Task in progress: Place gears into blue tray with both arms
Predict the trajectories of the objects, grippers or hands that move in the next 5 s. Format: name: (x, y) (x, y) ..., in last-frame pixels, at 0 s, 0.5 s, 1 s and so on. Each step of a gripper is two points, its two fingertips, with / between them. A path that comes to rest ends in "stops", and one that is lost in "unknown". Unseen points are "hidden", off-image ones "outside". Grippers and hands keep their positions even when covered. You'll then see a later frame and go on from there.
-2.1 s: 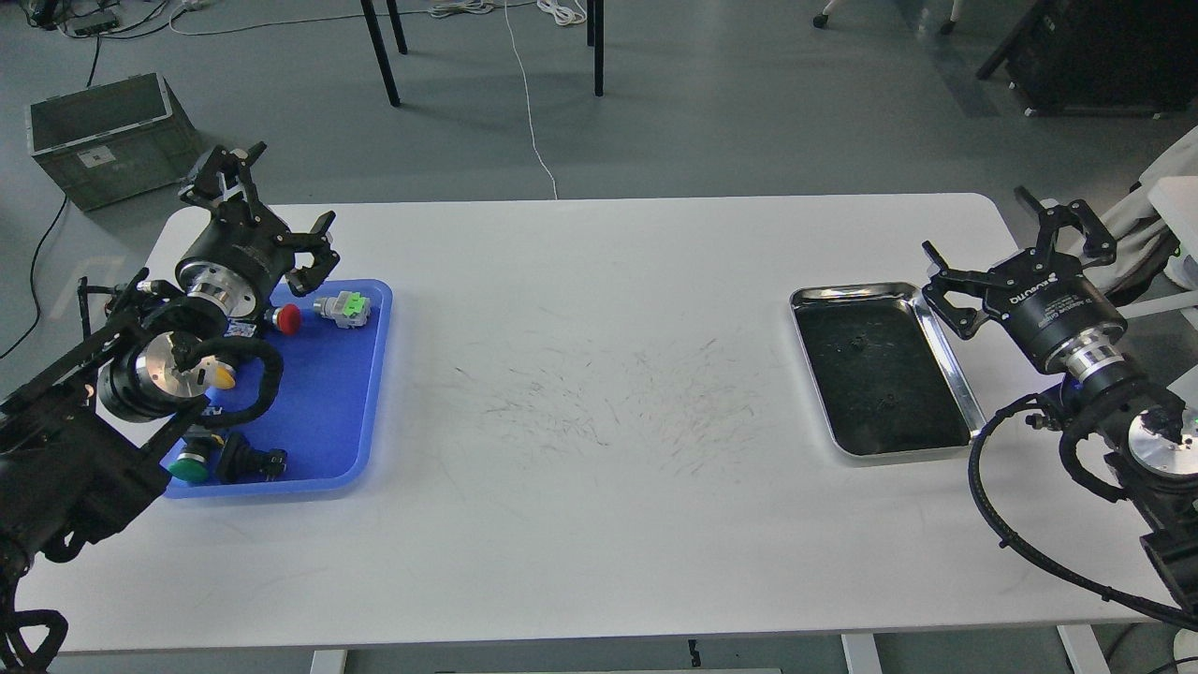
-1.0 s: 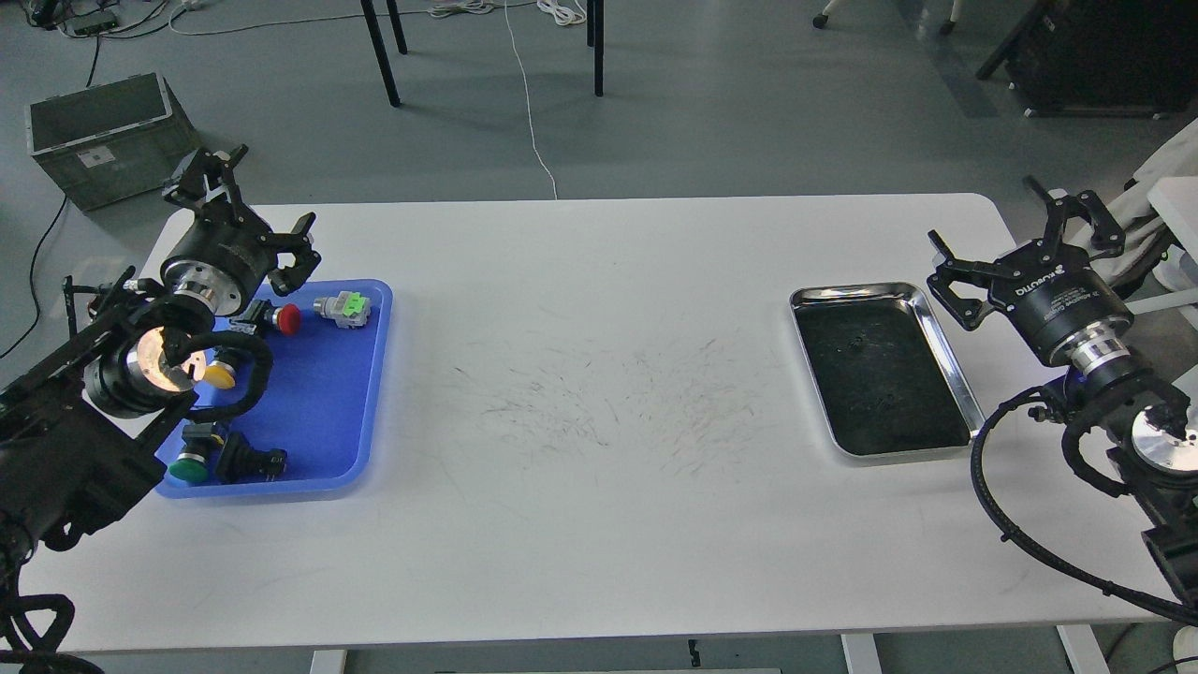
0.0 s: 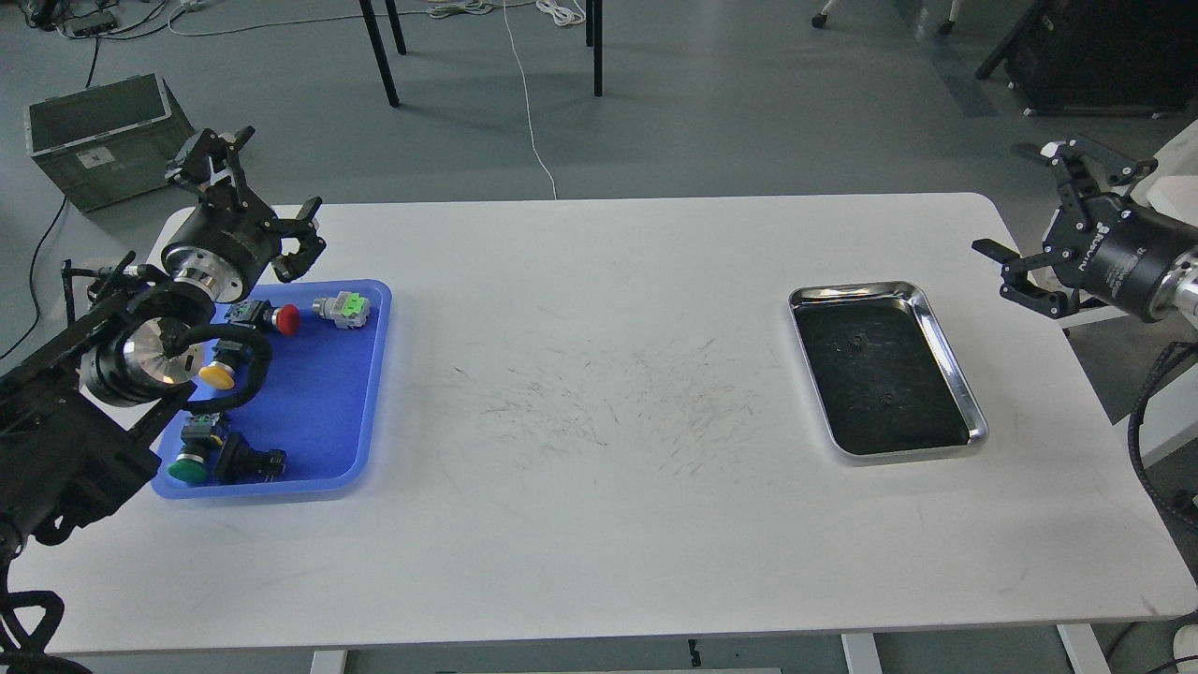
robot's left gripper: (250, 135)/(314, 197) (232, 126)/(299, 189) (231, 127)/(297, 190) (230, 129)/(296, 193) (233, 132)/(299, 195) (234, 133)/(299, 196) (234, 136)/(299, 199) (237, 137)/(301, 200) (236, 135)/(300, 198) (228, 131)/(292, 195) (211, 127)/(277, 191)
robot's right gripper: (1020, 153)/(985, 240) (900, 266)/(966, 294) (851, 302)/(921, 307) (847, 327)/(914, 331) (828, 335)/(893, 339) (822, 337)/(881, 340) (839, 345)/(873, 346) (854, 344)/(855, 344) (851, 278)/(852, 278) (720, 179)/(721, 179) (495, 300)/(496, 300)

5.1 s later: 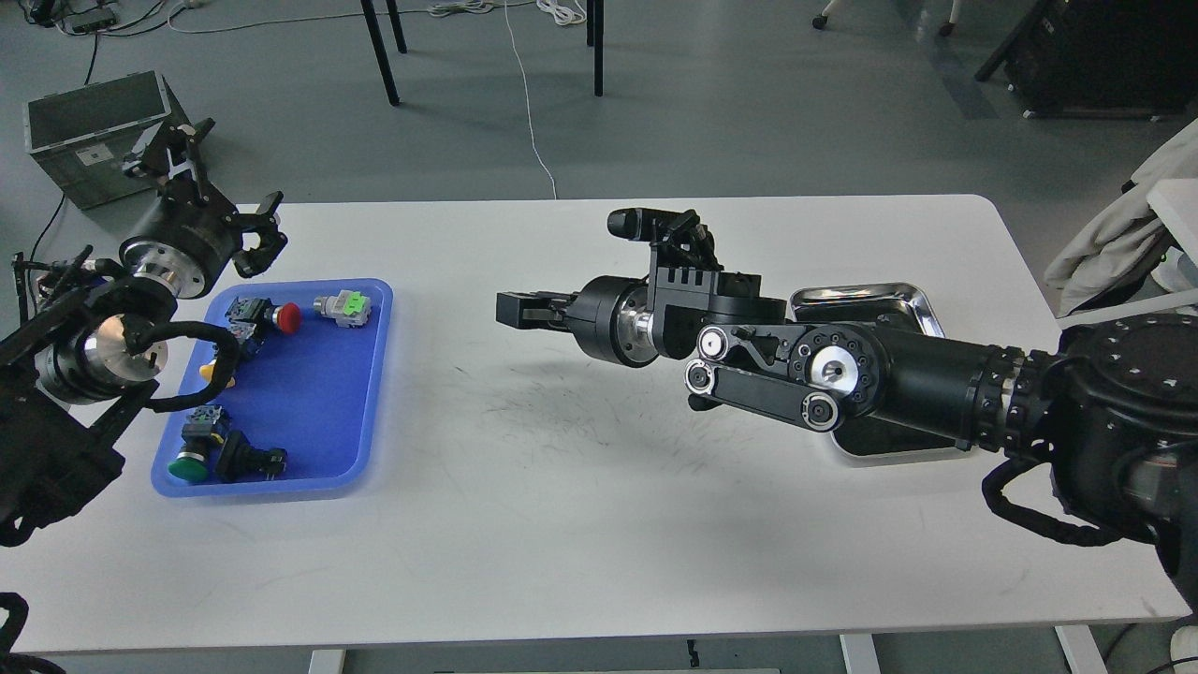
robot's left gripper: (212, 127)/(277, 192) (217, 127)/(282, 191) (218, 128)/(283, 192) (218, 127)/(284, 191) (219, 127)/(285, 192) (217, 127)/(283, 192) (217, 128)/(282, 192) (217, 121)/(279, 187) (222, 82)/(275, 159) (270, 90)/(302, 168) (344, 83)/(342, 154)
robot's right gripper: (522, 303)/(524, 303) (523, 355)/(525, 355) (536, 399)/(543, 399) (539, 397)/(559, 396) (535, 396)/(572, 394) (534, 390)/(583, 389) (532, 377)/(592, 377) (536, 215)/(584, 256) (754, 79)/(730, 160) (986, 71)/(903, 135) (1017, 97)/(930, 155)

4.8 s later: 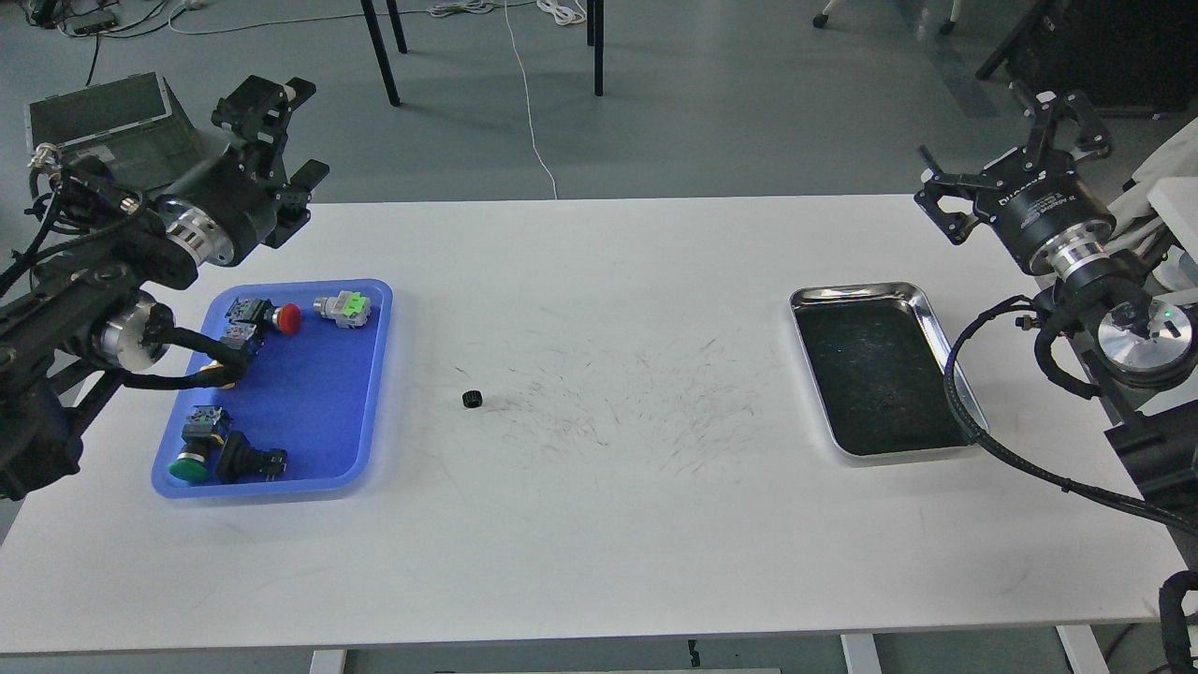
small black gear: (472, 399) (472, 399) (472, 399) (472, 399) (469, 370) (465, 340) (432, 281) hidden hidden (316, 363) (343, 358)
robot's left gripper: (307, 86)/(323, 161) (447, 189)/(396, 204) (526, 386)/(480, 333) (513, 404)/(481, 368) (489, 401)/(473, 383) (479, 406)/(476, 402) (442, 280)/(438, 278) (346, 289)/(343, 291) (317, 338)/(312, 344) (312, 336)/(284, 367) (313, 269)/(275, 319)
robot's right gripper: (1021, 89)/(932, 147) (1030, 114)/(943, 171) (1033, 131)/(949, 188) (1032, 142)/(949, 199) (1029, 144)/(947, 200) (1029, 144)/(947, 201) (1028, 132)/(946, 191) (1029, 125)/(946, 184) stops

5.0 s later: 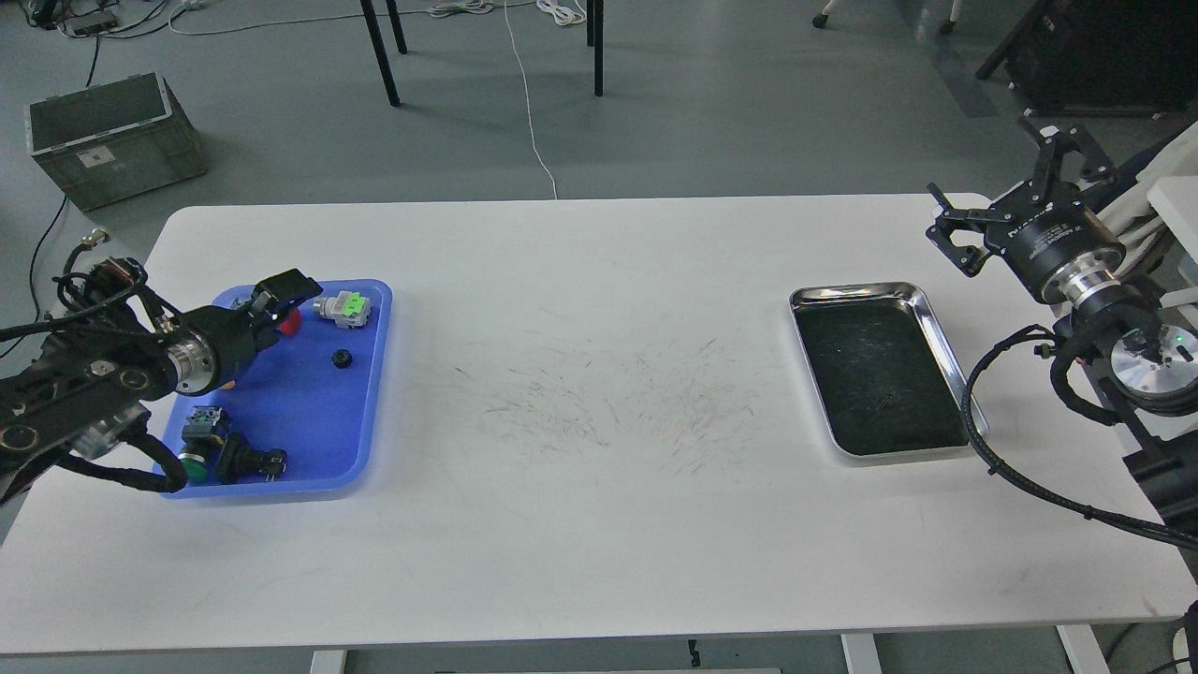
small black gear: (889, 401) (889, 401) (889, 401) (889, 401) (889, 401) (889, 401) (889, 401) (889, 396) (868, 266) (690, 238) (608, 334)
robot's left gripper: (315, 285)/(275, 334) (275, 81)/(290, 158) (333, 30)/(388, 107) (341, 4)/(398, 84) (332, 10)/(388, 89) (315, 7)/(372, 86) stops
robot's right gripper: (1025, 124)/(942, 184) (1032, 91)/(947, 154) (1078, 43)/(1008, 132) (927, 272)/(981, 315) (897, 373)/(967, 383) (865, 391)/(924, 393) (879, 398)/(918, 397) (899, 400)/(901, 400) (897, 245)/(898, 245) (610, 227)/(611, 226) (572, 324)/(574, 324)

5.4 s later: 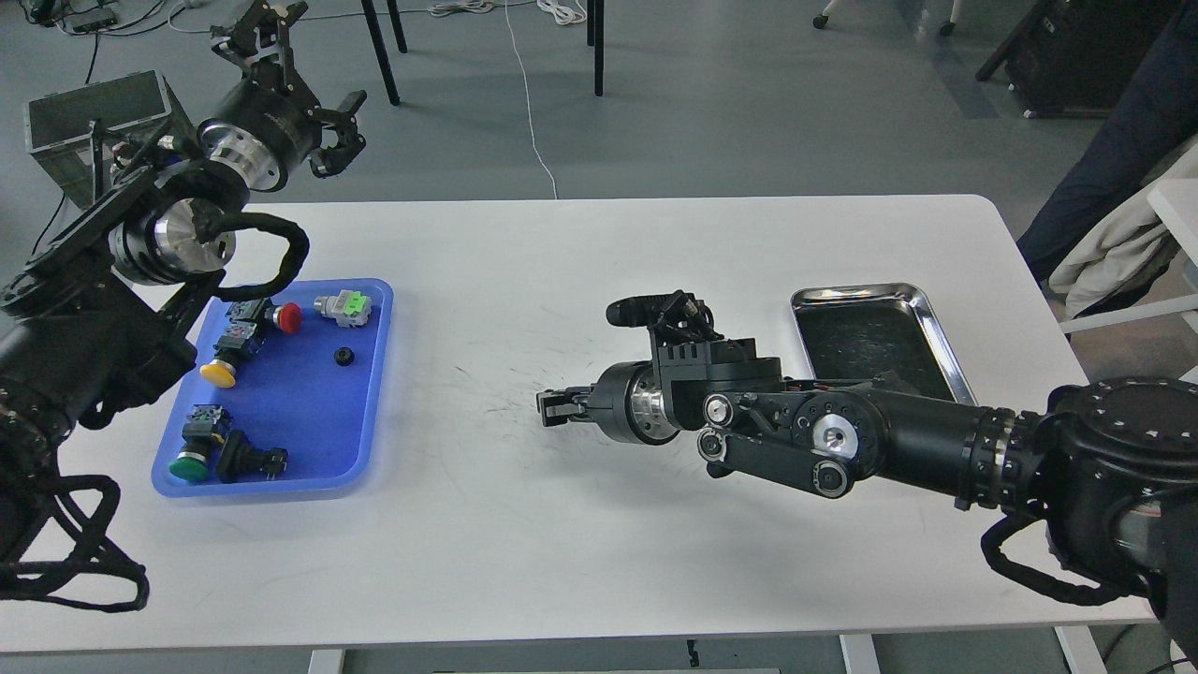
small black gear: (545, 408) (551, 414) (556, 412) (560, 410) (560, 410) (560, 410) hidden (560, 410) (560, 410) (558, 391) (495, 328)
robot's left gripper: (305, 11)/(361, 90) (304, 10)/(361, 89) (303, 8)/(360, 88) (302, 6)/(359, 86) outside/(403, 77) (521, 174)/(476, 213) (592, 351)/(535, 313) (627, 421)/(579, 371) (591, 409)/(566, 385) (573, 411)/(570, 408) (537, 288)/(534, 285)
robot's right gripper: (550, 400)/(552, 400) (548, 419)/(570, 415) (537, 396)/(584, 391) (575, 214)/(620, 246) (845, 49)/(815, 124) (1117, 99)/(1032, 159) (1151, 167)/(1055, 219) (1155, 176)/(1058, 227) (1158, 172)/(1060, 223) stops

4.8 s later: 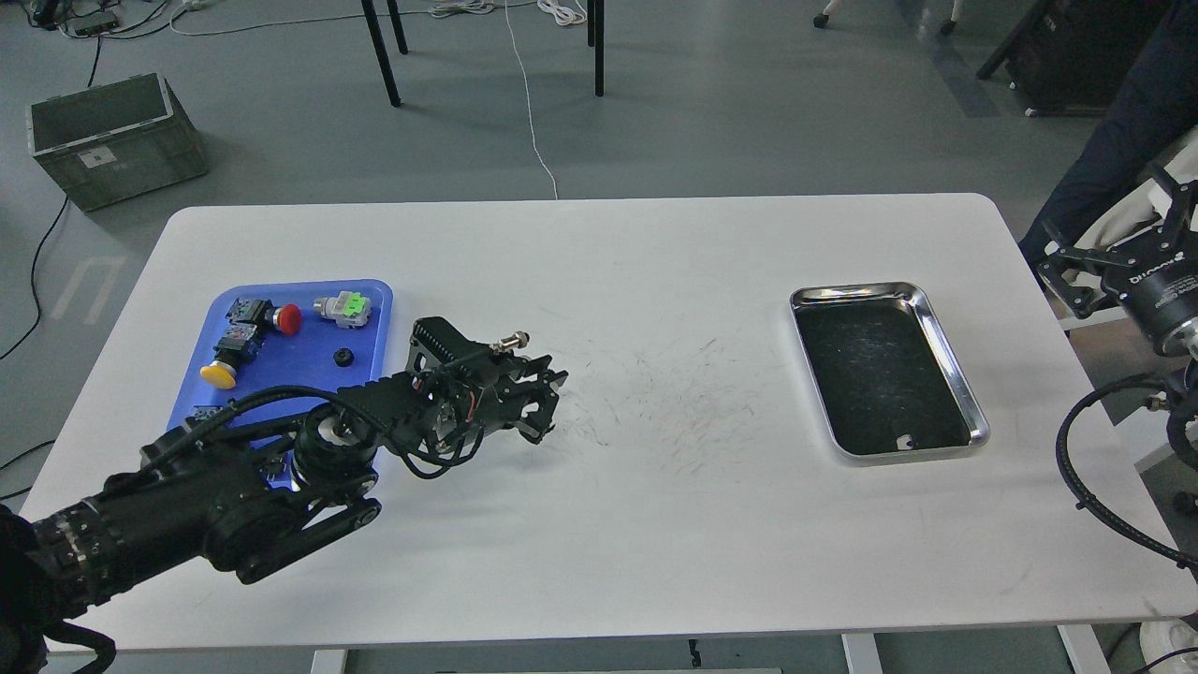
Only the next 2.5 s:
small black gear: (556, 374) (390, 249) hidden hidden hidden (309, 397)
robot's left gripper: (561, 362)/(558, 359) (395, 245)/(391, 243) (320, 352)/(316, 351) (326, 375)/(314, 372) (343, 385)/(277, 370) (330, 113)/(269, 138)
robot's right gripper: (1155, 170)/(1058, 221) (1154, 154)/(1056, 207) (1155, 154)/(1057, 207) (1156, 156)/(1058, 209) (1157, 155)/(1059, 209) (1157, 128)/(1056, 184)

